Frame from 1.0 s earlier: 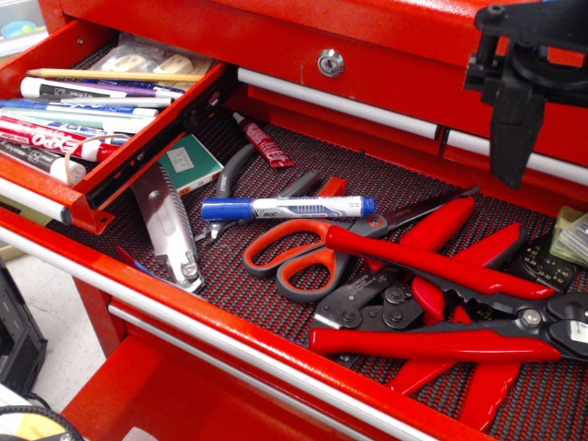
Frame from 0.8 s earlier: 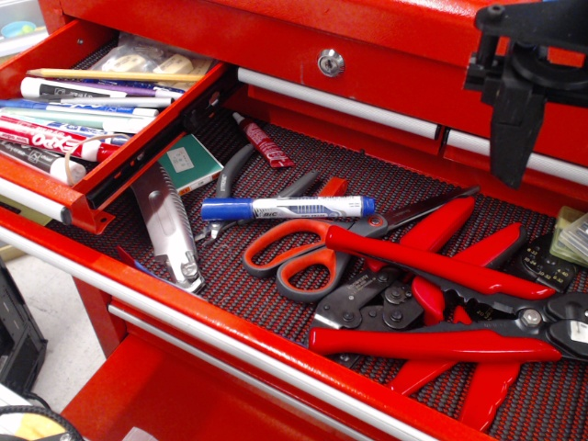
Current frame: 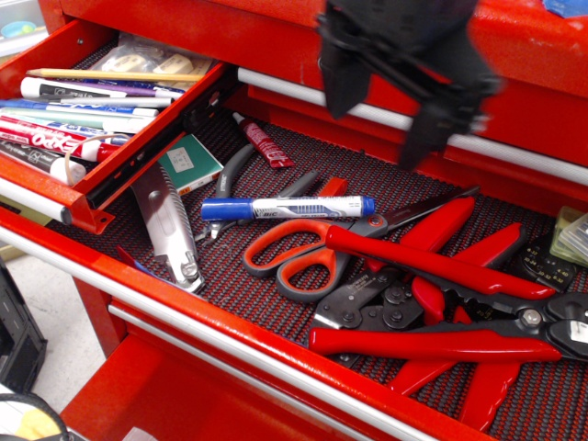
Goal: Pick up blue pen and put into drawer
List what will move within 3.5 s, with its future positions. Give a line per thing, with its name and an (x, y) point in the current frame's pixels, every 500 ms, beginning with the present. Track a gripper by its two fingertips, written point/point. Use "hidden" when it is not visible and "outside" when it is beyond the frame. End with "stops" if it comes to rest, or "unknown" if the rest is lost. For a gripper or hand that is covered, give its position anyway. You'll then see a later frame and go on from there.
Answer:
blue and white marker pen: (288, 209) (288, 209) (288, 209) (286, 208) (278, 204) (261, 174) (210, 91) (121, 19)
black robot gripper: (335, 118)/(406, 169) (308, 130)/(340, 183) (284, 177)/(301, 213) (279, 198)/(291, 230) (281, 210)/(288, 230) (264, 186)/(271, 202) (211, 106)/(218, 119) (127, 31)/(132, 46)

